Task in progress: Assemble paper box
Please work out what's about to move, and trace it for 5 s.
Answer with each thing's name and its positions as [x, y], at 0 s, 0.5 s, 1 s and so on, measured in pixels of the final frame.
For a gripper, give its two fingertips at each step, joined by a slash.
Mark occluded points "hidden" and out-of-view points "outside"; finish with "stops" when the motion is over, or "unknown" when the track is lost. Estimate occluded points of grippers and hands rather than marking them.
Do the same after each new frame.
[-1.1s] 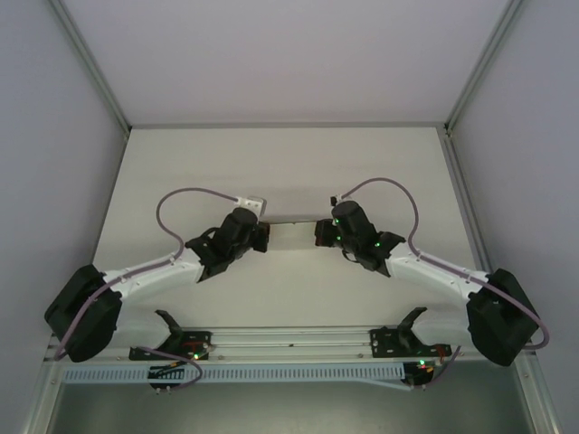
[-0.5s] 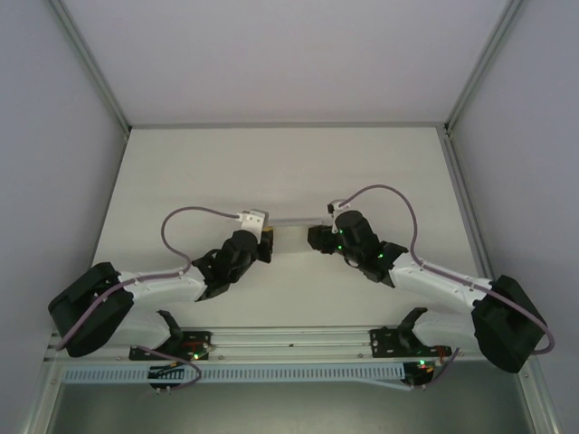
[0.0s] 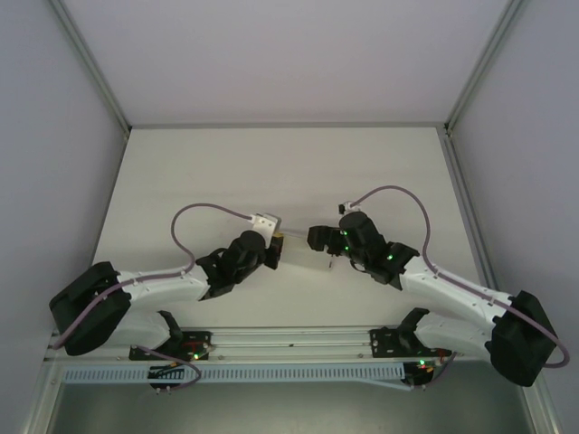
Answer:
white paper box: [306, 250] [308, 252] [311, 256] [313, 259] [313, 258] [314, 256] [317, 250] [321, 248] stops
robot's left gripper: [280, 235]/[280, 235] [283, 237]/[285, 239] [263, 244]/[291, 259] [259, 234]/[288, 241] [277, 245]/[290, 248] [290, 245]/[290, 246] [294, 241]/[295, 242] [297, 231]/[305, 235] [274, 222]/[302, 233] [210, 190]/[244, 188] [180, 201]/[214, 193]
robot's right gripper: [311, 231]/[337, 232] [322, 238]/[341, 244] [328, 241]/[340, 247] [328, 241]/[339, 247] [329, 242]/[339, 246] [331, 240]/[340, 242] [335, 234]/[342, 236] [342, 234]/[350, 236] [331, 232]/[354, 238] [315, 232]/[341, 215] [311, 257]/[318, 226]

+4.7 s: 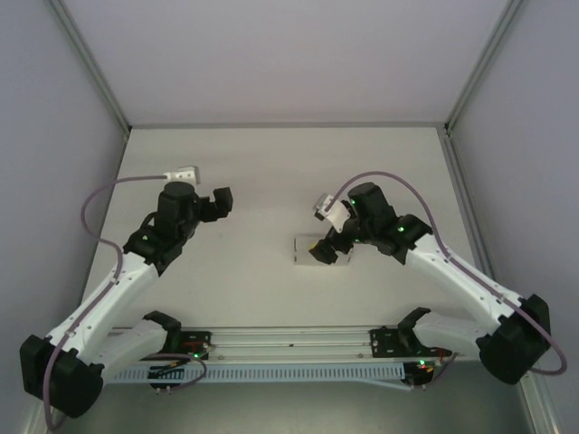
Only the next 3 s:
white paper box: [322, 250] [323, 248] [318, 235] [313, 233] [312, 238] stops
robot's left gripper: [188, 194]/[221, 188] [179, 201]/[212, 193] [179, 203]/[213, 195] [179, 205]/[213, 198] [177, 205]/[210, 197] [153, 212]/[187, 205] [157, 208]/[189, 203]
robot's right gripper: [310, 245]/[326, 216] [315, 260]/[319, 231] [313, 245]/[314, 232] [307, 233]/[308, 219] [304, 258]/[307, 225] [352, 204]/[384, 190] [377, 203]/[410, 201]

